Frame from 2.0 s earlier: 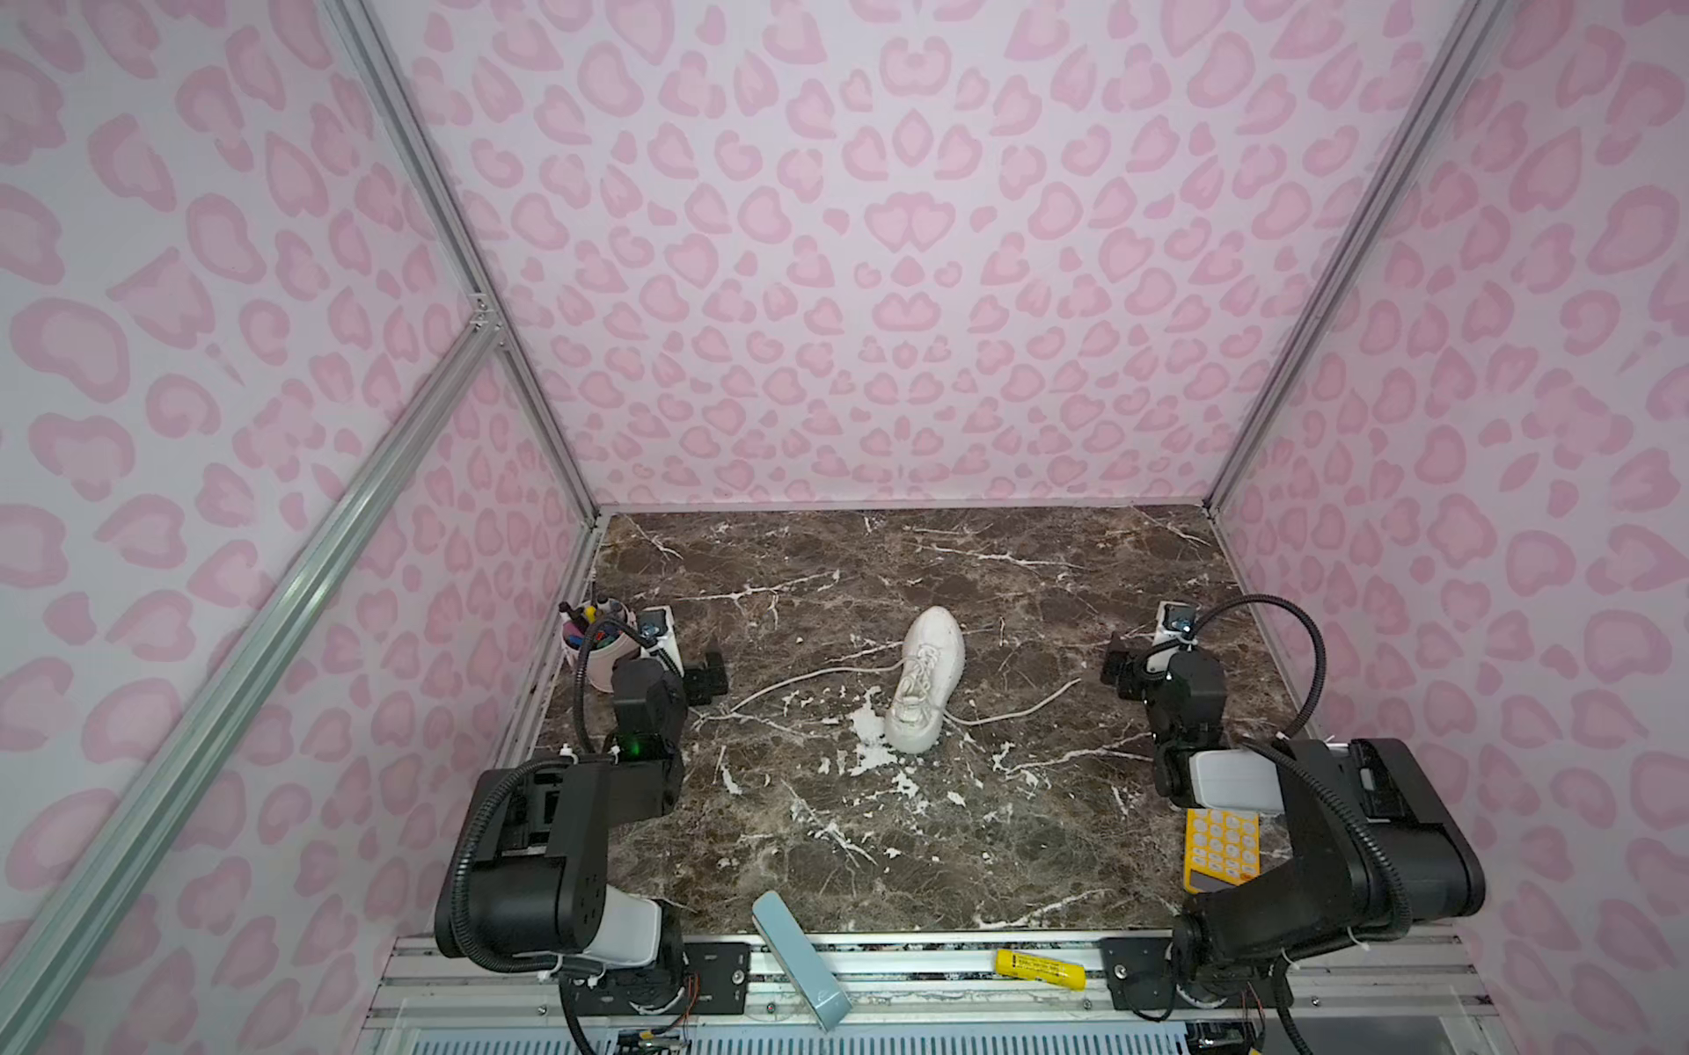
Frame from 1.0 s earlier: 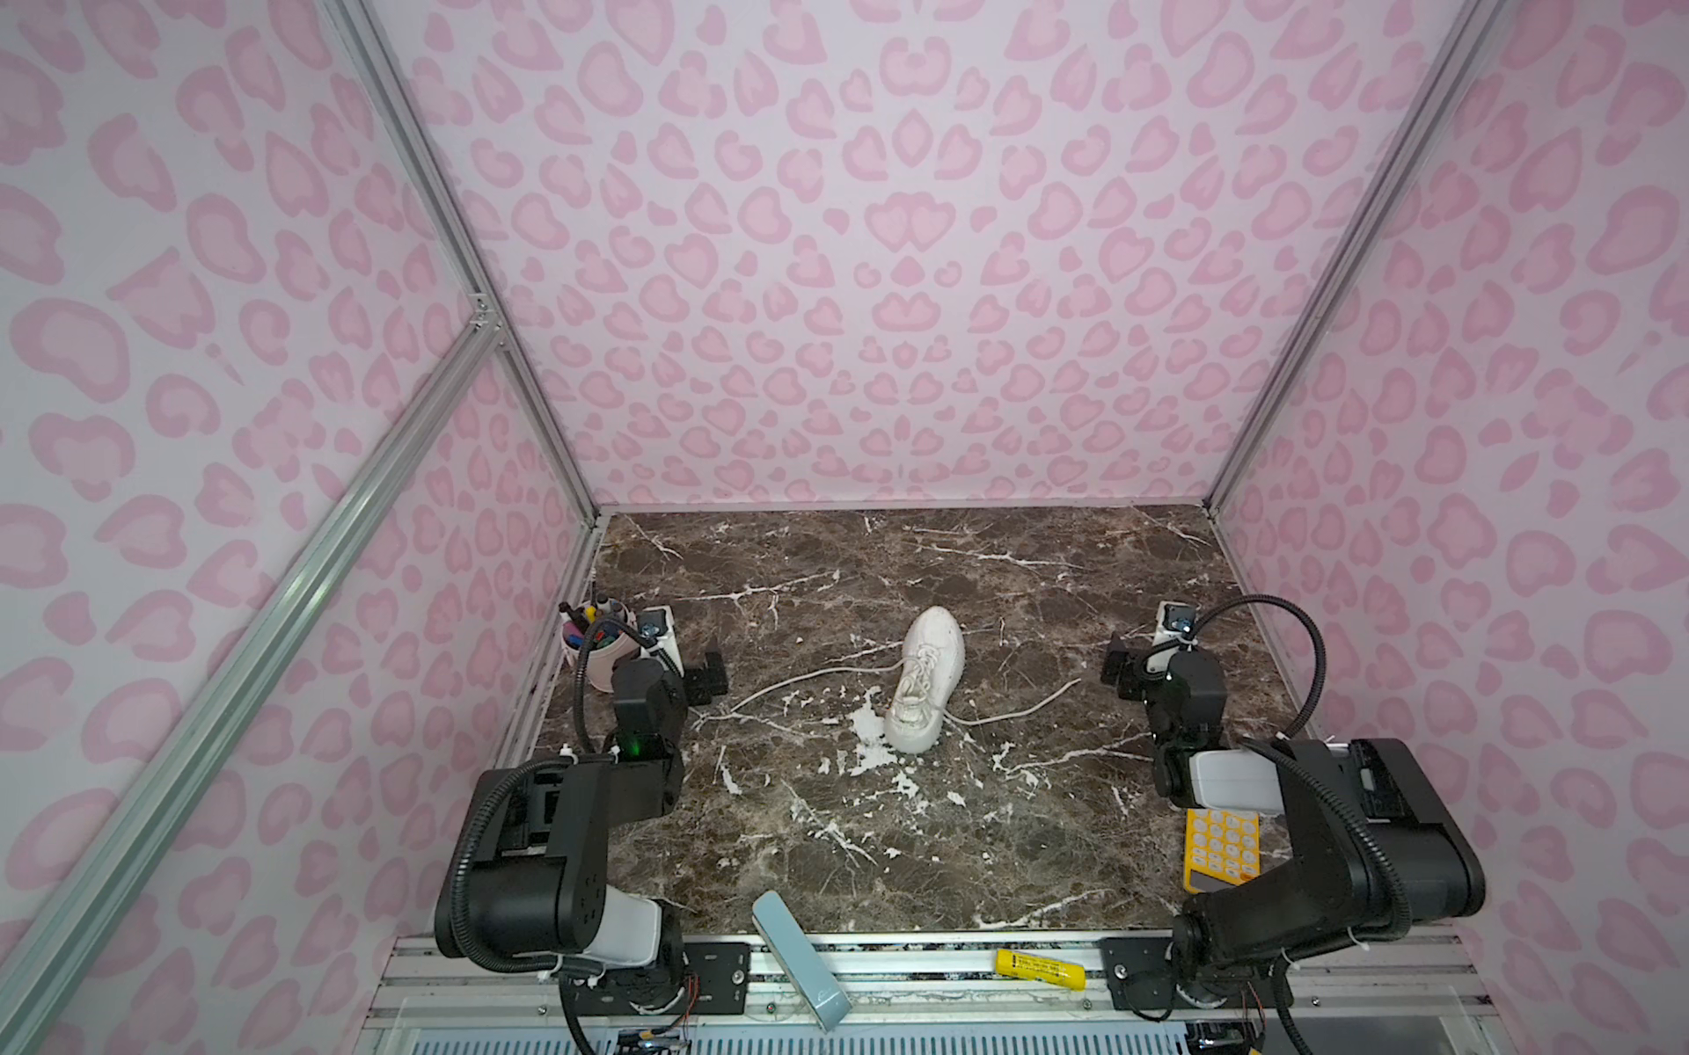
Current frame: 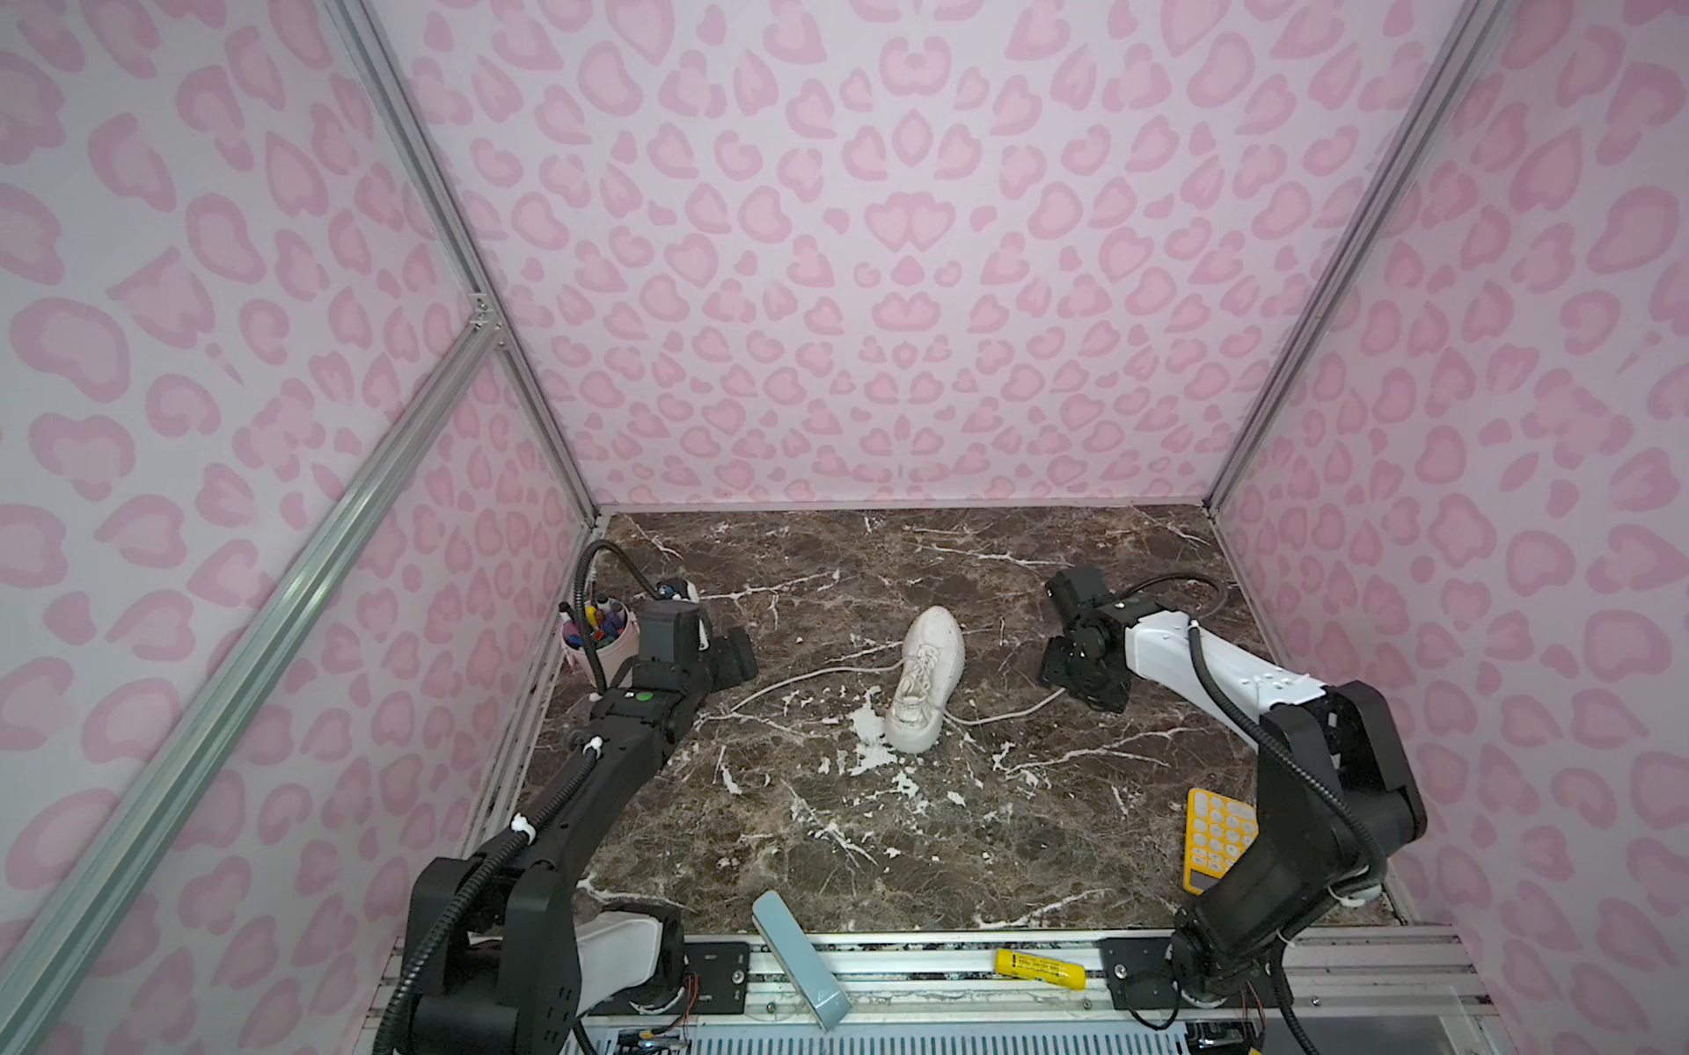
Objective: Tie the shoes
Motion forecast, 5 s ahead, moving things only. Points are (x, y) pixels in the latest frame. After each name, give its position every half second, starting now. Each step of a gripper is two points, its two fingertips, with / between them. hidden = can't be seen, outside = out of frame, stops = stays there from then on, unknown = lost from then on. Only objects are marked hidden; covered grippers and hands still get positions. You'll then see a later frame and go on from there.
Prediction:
robot's left gripper: (691, 656)/(746, 640) (710, 670)/(757, 653) (726, 675)/(769, 661) (748, 676)/(786, 663) (775, 684)/(806, 673) (802, 673)/(835, 670) (810, 662)/(837, 667) (820, 668)/(830, 670) (820, 673)/(821, 674) (783, 630)/(784, 630) (756, 603)/(757, 603)
robot's right gripper: (1052, 681)/(1097, 697) (1031, 695)/(1051, 703) (1034, 698)/(1045, 703) (1034, 698)/(1037, 700) (1035, 685)/(1038, 686) (1037, 676)/(1039, 677) (1040, 674)/(1043, 675) (1043, 670)/(1045, 671) (1053, 652)/(1055, 653) (1072, 581)/(1074, 582) (1103, 569)/(1105, 570)

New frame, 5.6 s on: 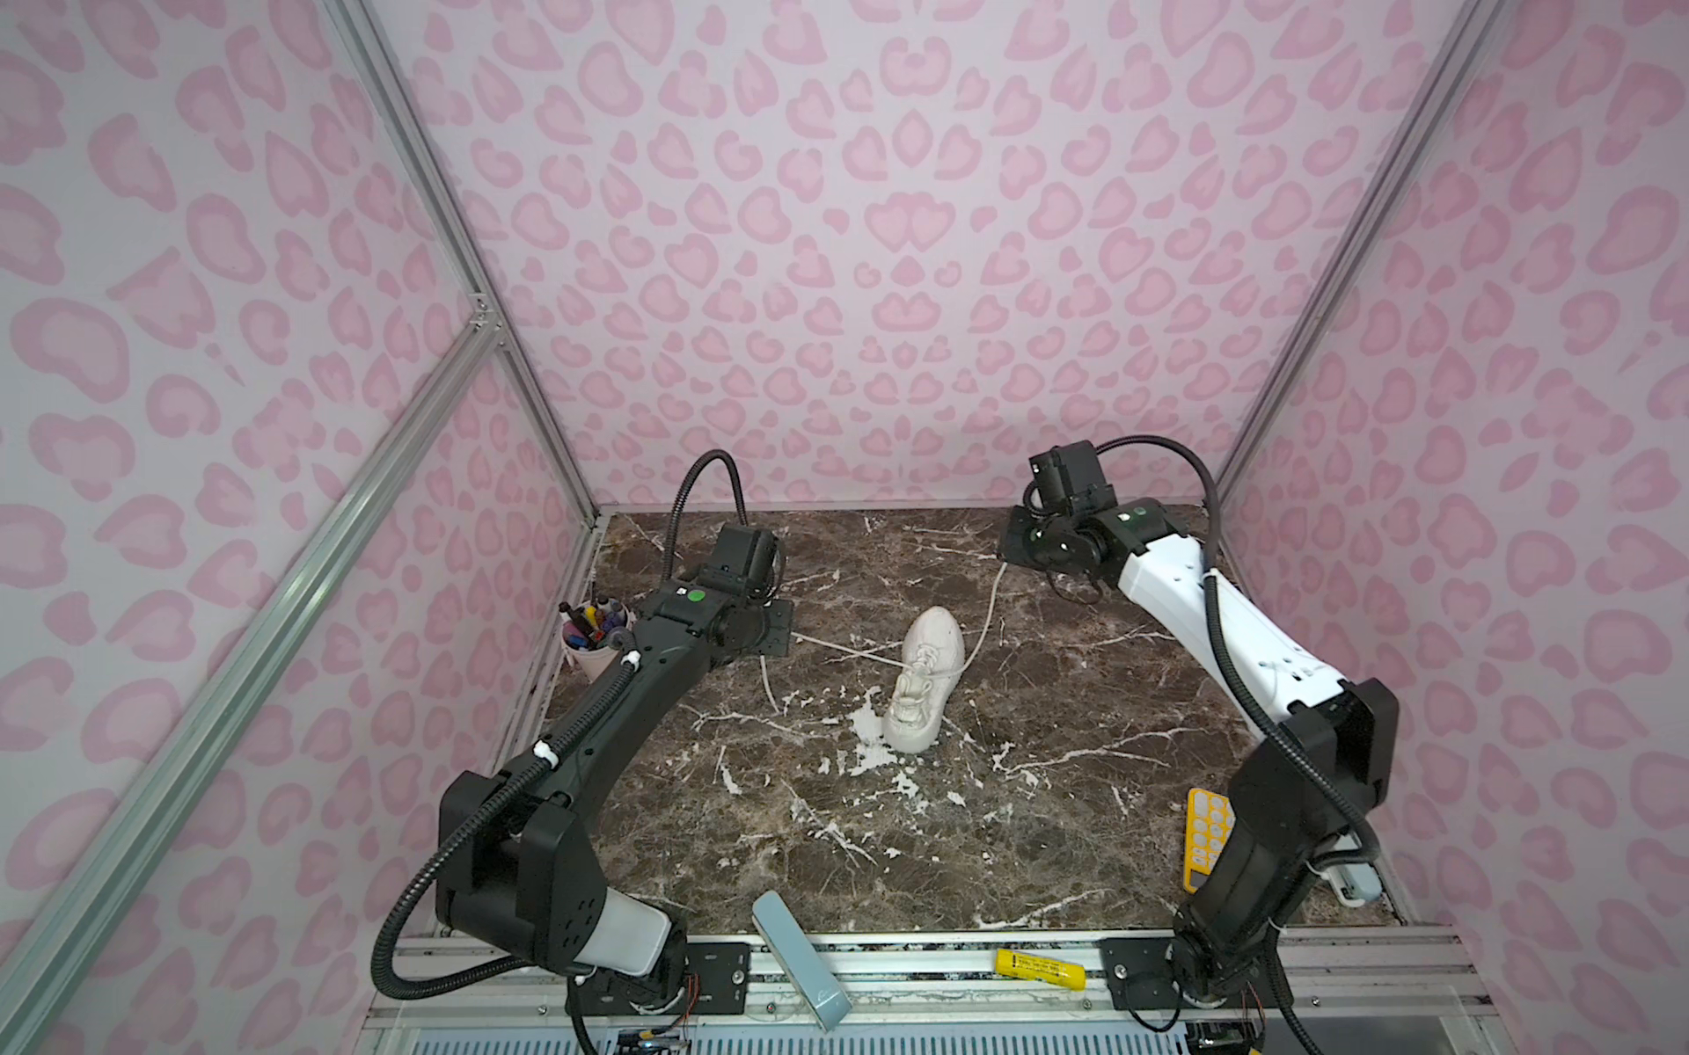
robot's left gripper: (762, 626)/(763, 627) (770, 621)/(771, 621) (778, 612)/(779, 612) (882, 572)/(883, 572) (1024, 620)/(1036, 632) (1076, 638)/(1107, 658) (957, 571)/(989, 579) (840, 595)/(874, 597) (821, 601)/(855, 602) stops
robot's right gripper: (1010, 543)/(1012, 544) (866, 544)/(868, 544) (834, 577)/(865, 585) (1008, 601)/(1040, 620) (1107, 632)/(1140, 659) (1113, 634)/(1147, 663) (1070, 647)/(1109, 667) (959, 639)/(1008, 665) (940, 640)/(986, 670) (992, 619)/(1034, 655) (1047, 673)/(1093, 715)

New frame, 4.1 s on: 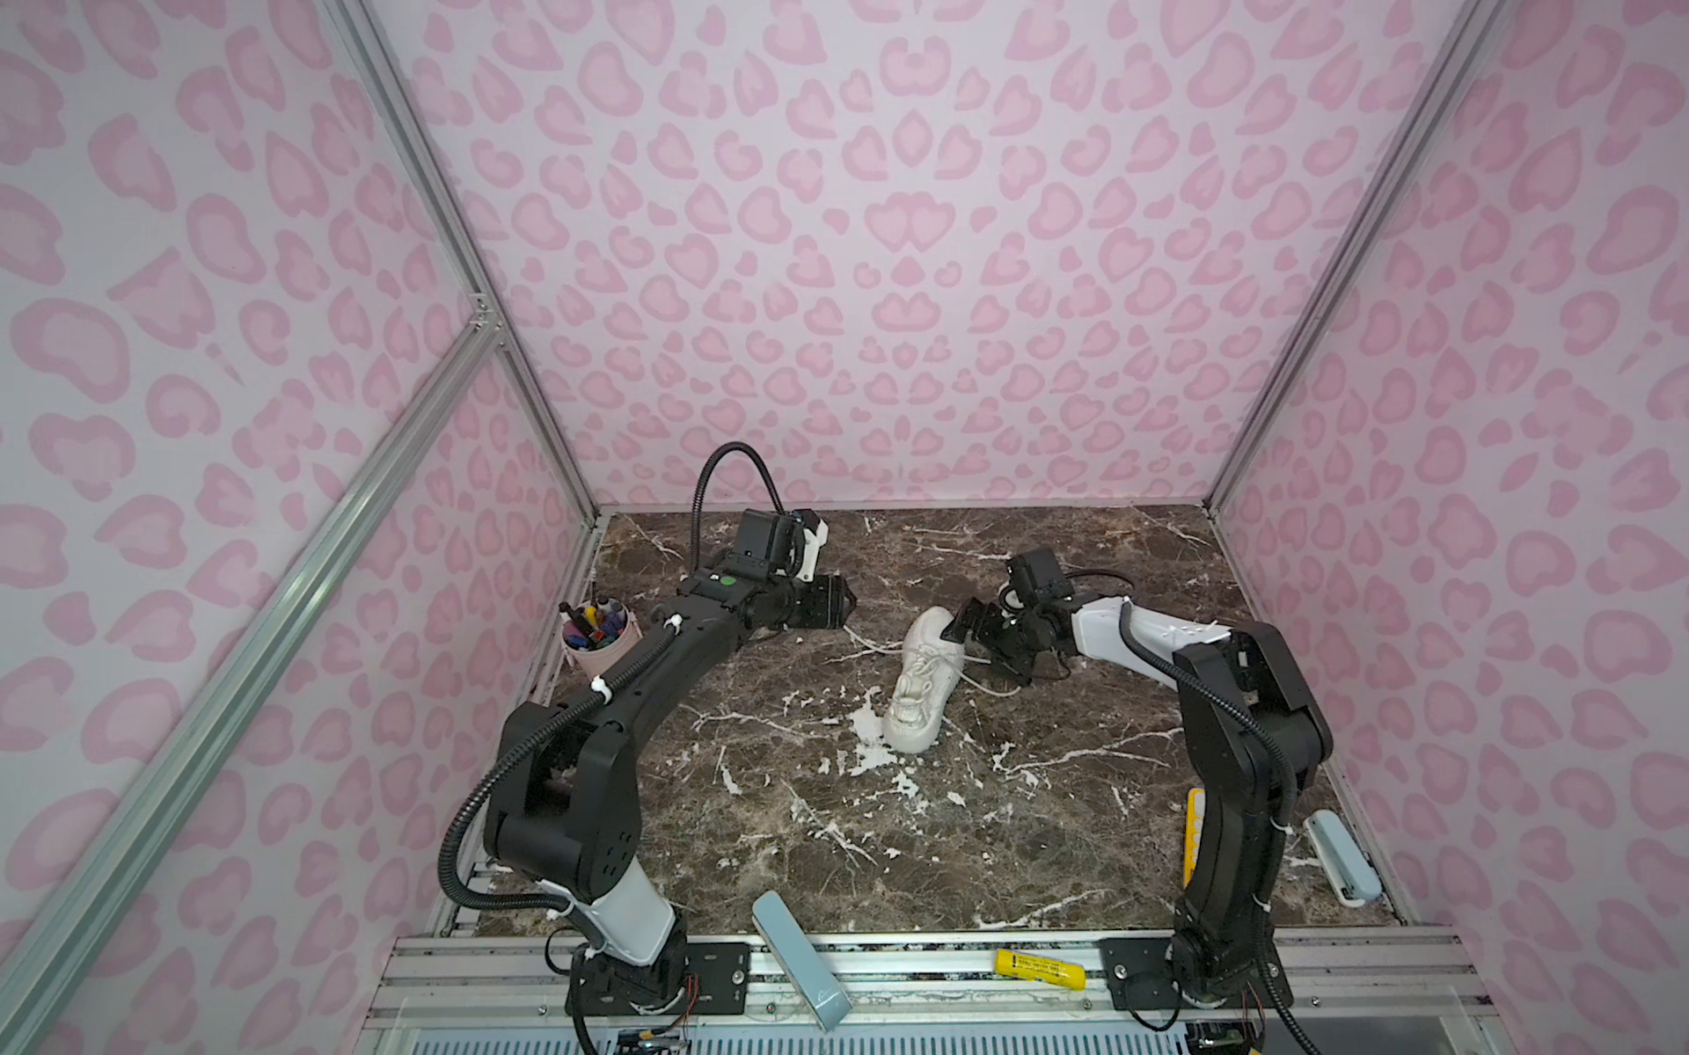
robot's left gripper: (820, 602)/(855, 603) (819, 602)/(854, 603) (818, 611)/(853, 612) (819, 613)/(853, 614) (820, 613)/(853, 614) (820, 613)/(854, 614) (825, 615)/(857, 616) (847, 626)/(879, 628) (873, 642)/(904, 645) stops
robot's right gripper: (945, 636)/(989, 668) (1021, 625)/(1063, 663) (1045, 687)/(1092, 728) (1067, 726)/(1115, 735) (1066, 733)/(1098, 735) (1076, 745)/(1088, 746) (1070, 750)/(1070, 750) (1025, 693)/(1025, 693) (975, 671)/(975, 672) (954, 662)/(954, 663) (950, 652)/(950, 653)

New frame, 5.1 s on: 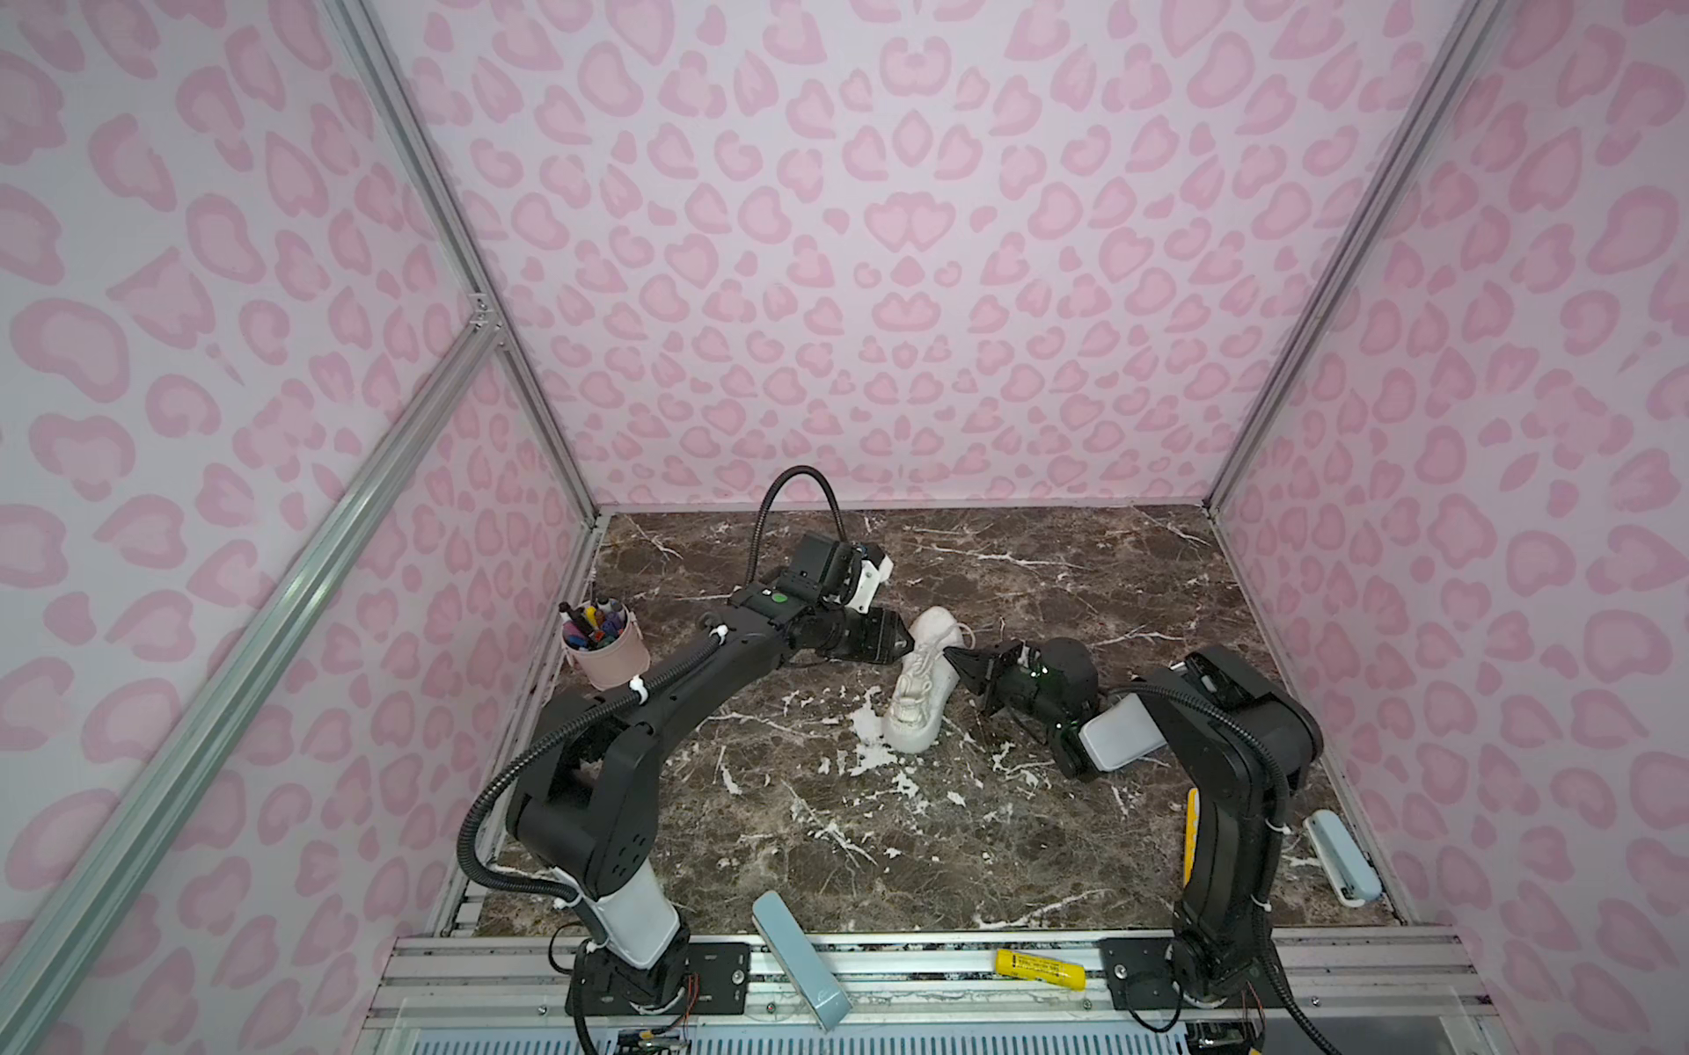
robot's left gripper: (884, 643)/(913, 646) (887, 650)/(915, 653) (889, 657)/(915, 660) (887, 662)/(914, 665) (888, 663)/(914, 666) (888, 663)/(914, 665) (888, 664)/(914, 667) (895, 665)/(920, 667) (901, 668)/(922, 669) (910, 670)/(924, 670) (914, 672)/(925, 672)

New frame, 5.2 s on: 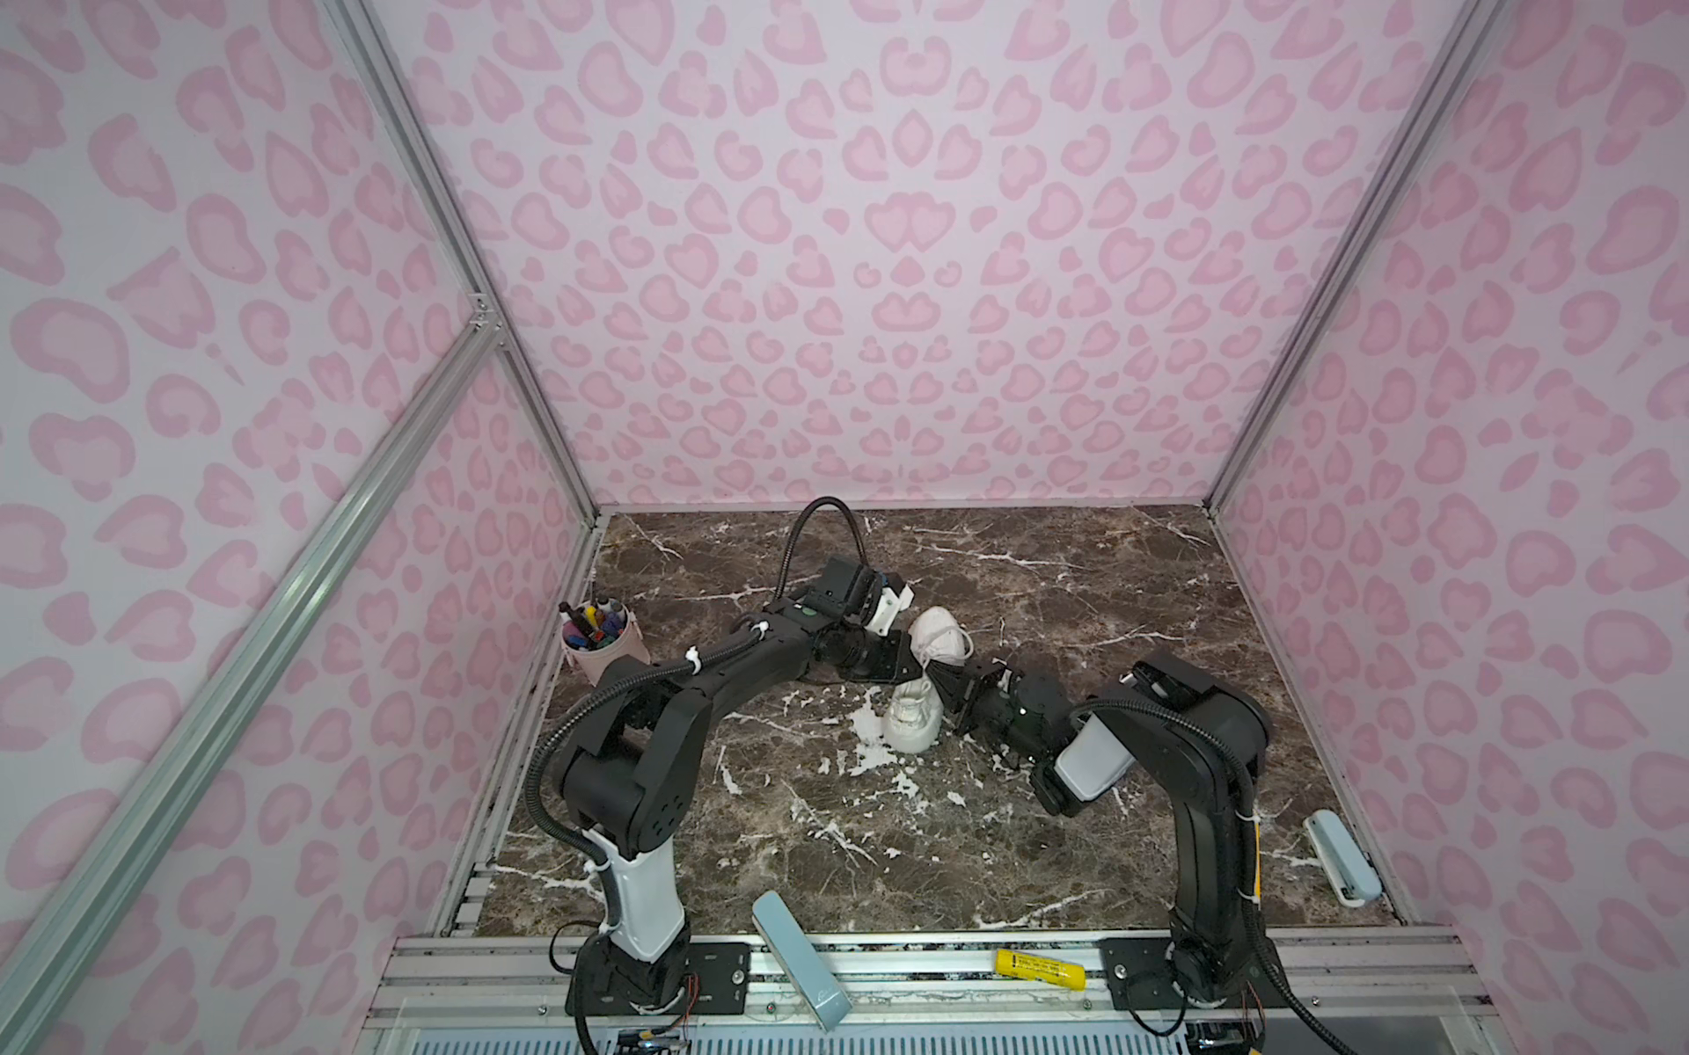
robot's left gripper: (917, 673)/(923, 674) (913, 668)/(915, 668) (914, 612)/(916, 612) (925, 572)/(927, 572) (926, 576)/(927, 576) (887, 573)/(912, 571) (844, 623)/(867, 624) (844, 625)/(867, 626) (850, 631)/(858, 631) (849, 615)/(850, 616) (796, 585)/(797, 585)
robot's right gripper: (927, 662)/(926, 663) (946, 655)/(939, 672) (972, 609)/(976, 629) (951, 631)/(974, 625) (922, 605)/(931, 601) (931, 610)/(932, 610) (938, 617)/(939, 617) (940, 618)/(941, 618) (945, 619)/(946, 619) (952, 628)/(952, 628) (991, 632)/(992, 632)

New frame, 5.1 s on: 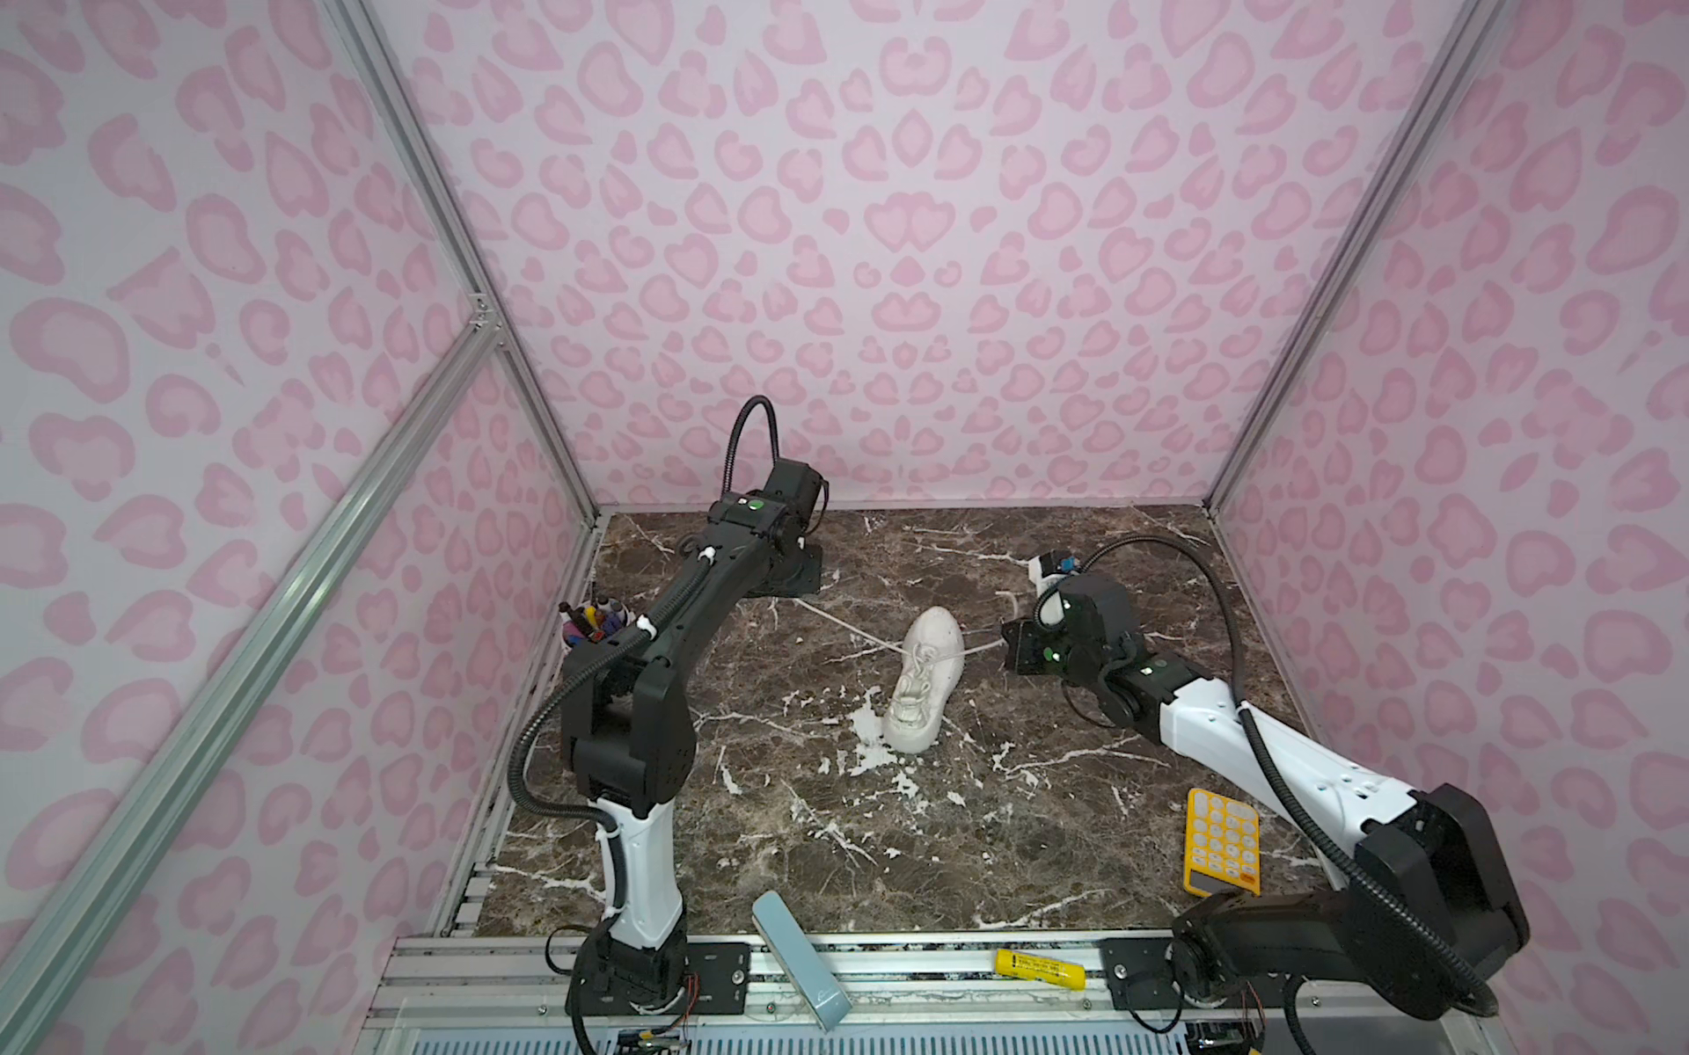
robot's left gripper: (788, 585)/(789, 585) (756, 583)/(757, 583) (759, 581)/(760, 581) (756, 607)/(757, 607) (738, 639)/(739, 639) (734, 674)/(735, 674) (734, 684)/(735, 684) (731, 683)/(732, 683) (753, 658)/(755, 658) (761, 654)/(762, 654) (774, 651)/(775, 651)
robot's right gripper: (1005, 629)/(1005, 629) (1081, 642)/(1082, 642) (1109, 620)/(1110, 621) (1106, 630)/(1106, 630) (1119, 647)/(1120, 648) (1138, 670)/(1138, 670) (1150, 680)/(1151, 680) (1153, 689)/(1154, 690) (1140, 662)/(1141, 663) (1042, 620)/(1042, 620) (955, 607)/(955, 607)

